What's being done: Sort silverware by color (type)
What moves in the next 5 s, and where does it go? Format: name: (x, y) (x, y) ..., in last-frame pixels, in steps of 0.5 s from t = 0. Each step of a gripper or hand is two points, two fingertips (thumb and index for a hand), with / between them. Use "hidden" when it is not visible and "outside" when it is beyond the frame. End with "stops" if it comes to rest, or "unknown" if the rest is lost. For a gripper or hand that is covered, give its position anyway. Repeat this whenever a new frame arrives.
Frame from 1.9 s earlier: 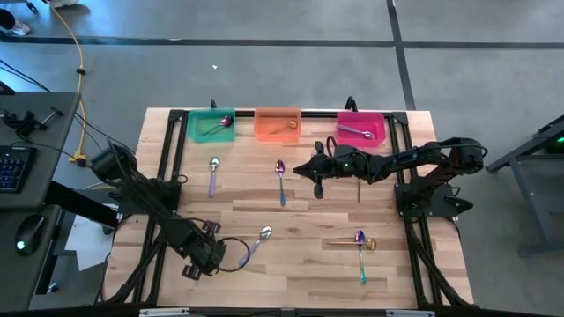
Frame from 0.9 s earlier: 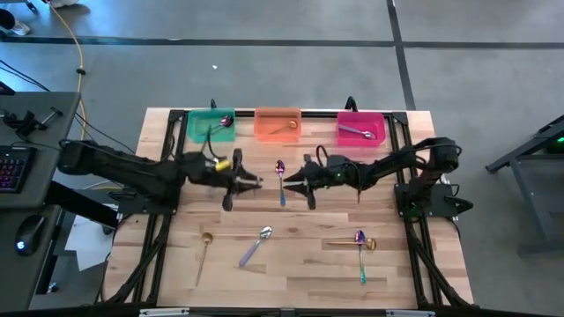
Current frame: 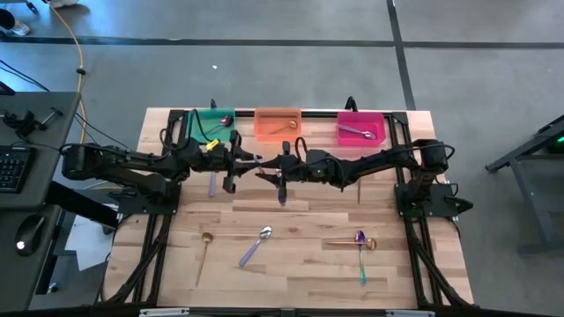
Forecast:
silver spoon with lavender handle: (259, 167) (259, 173) (288, 146) (350, 122) (359, 122) stops
robot's left gripper: (262, 158)/(262, 161) (263, 159)/(262, 168) (264, 157)/(264, 170) (265, 168)/(264, 181) stops
robot's right gripper: (256, 175)/(257, 168) (257, 177)/(257, 176) (290, 147)/(291, 147) (354, 121)/(354, 121) (364, 128)/(365, 127) (359, 122)/(361, 119) (338, 165)/(338, 165) (341, 216)/(342, 210) (345, 242)/(347, 234) (348, 247)/(349, 239) (348, 243)/(348, 242)

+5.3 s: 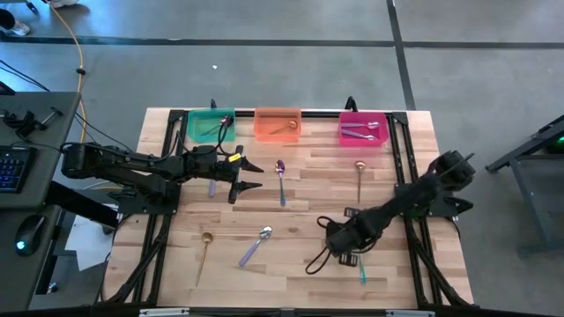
robot's left gripper: (264, 172)/(263, 185) (264, 170)/(263, 182) (261, 163)/(261, 170) (251, 161)/(251, 163) (250, 160)/(250, 162) (250, 160)/(250, 163) (250, 165)/(251, 167) (252, 165)/(252, 168) (223, 162)/(228, 166) (209, 167)/(216, 170) (217, 166)/(219, 168)
robot's right gripper: (343, 241)/(343, 240) (308, 194)/(308, 194) (283, 133)/(283, 133) (276, 118)/(276, 118) (278, 123)/(278, 122) (273, 118)/(274, 116) (263, 132)/(263, 132) (302, 144)/(302, 144) (314, 148)/(314, 148) stops

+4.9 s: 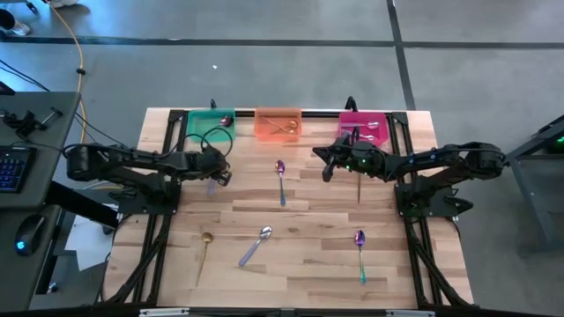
silver spoon with lavender handle: (213, 175) (240, 165) (263, 166) (271, 166) (273, 166) (287, 159) (321, 141) hidden (358, 129) stops
robot's left gripper: (215, 166)/(219, 168) (245, 162)/(245, 162) (267, 163)/(267, 163) (276, 163)/(276, 163) (276, 165)/(276, 165) (277, 163)/(277, 167) (277, 166)/(277, 171) (277, 172)/(277, 177) stops
robot's right gripper: (312, 149)/(312, 149) (310, 157)/(310, 157) (302, 171)/(302, 164) (273, 179)/(274, 169) (263, 178)/(263, 177) (276, 167)/(276, 166) (341, 140)/(341, 140) (364, 126)/(364, 126) (369, 126)/(369, 125) (370, 127)/(370, 127) (368, 130)/(368, 130)

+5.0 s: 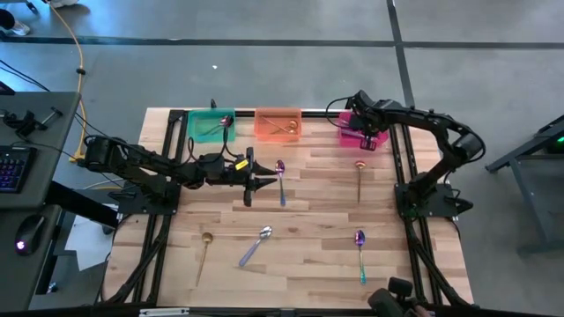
robot's left gripper: (277, 174)/(277, 179) (277, 174)/(277, 179) (277, 174)/(277, 179) (275, 189)/(275, 194) (271, 202)/(271, 207) (268, 203)/(268, 208) stops
robot's right gripper: (368, 130)/(368, 130) (370, 132)/(370, 129) (361, 126)/(363, 123) (333, 126)/(333, 126) (315, 145)/(315, 144) (320, 167)/(320, 167) (332, 207)/(333, 204) (356, 234)/(358, 227) (361, 237)/(363, 230) (359, 240)/(361, 233) (359, 236)/(359, 234)

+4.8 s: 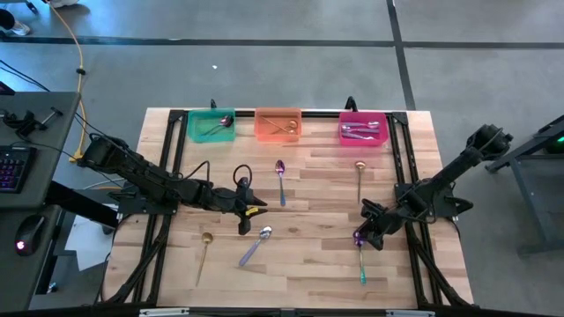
iridescent spoon: (281, 181) (281, 181) (281, 181) (281, 181) (281, 181) (282, 181) (275, 183) (240, 157) (217, 136) (214, 130) (216, 130)
hand on the left: outside outside outside outside outside outside outside outside (169, 307)/(163, 299) (175, 303)/(169, 295) (180, 301)/(174, 293)
robot's left gripper: (267, 206)/(268, 211) (267, 206)/(268, 211) (268, 202)/(269, 207) (271, 176)/(274, 182) (274, 160)/(280, 166) (280, 165)/(284, 170) (285, 166)/(285, 166) (259, 139)/(259, 139) (222, 111)/(222, 111) stops
robot's right gripper: (358, 238)/(359, 233) (354, 234)/(354, 234) (353, 234)/(354, 231) (340, 214)/(341, 209) (330, 202)/(331, 196) (328, 196)/(328, 190) stops

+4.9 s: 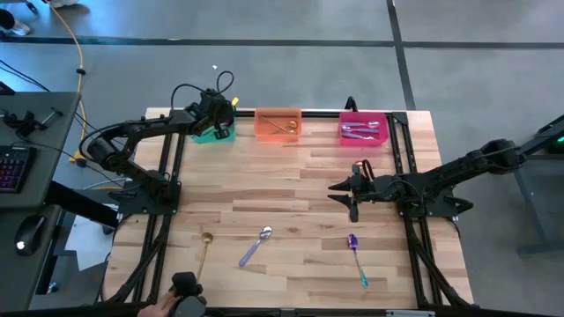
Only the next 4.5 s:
gold spoon: (360, 180) (360, 180) (360, 180) (360, 180) (360, 181) (343, 173) (309, 150) (284, 128) (278, 124) (277, 127)
hand on the right: outside outside outside outside outside outside outside (291, 305)/(296, 293) (293, 304)/(300, 293) (289, 313)/(295, 307)
robot's left gripper: (224, 110)/(224, 110) (226, 106)/(227, 108) (239, 119)/(239, 119) (245, 151)/(245, 151) (245, 162)/(245, 162) (243, 174)/(243, 174) (240, 178)/(240, 178) stops
robot's right gripper: (328, 196)/(328, 189) (328, 195)/(328, 189) (337, 186)/(340, 181) (361, 177)/(367, 175) (357, 171)/(363, 170) (335, 170)/(335, 170) (294, 138)/(294, 138) (270, 115)/(270, 115) (269, 120)/(269, 120) (270, 122)/(271, 119)

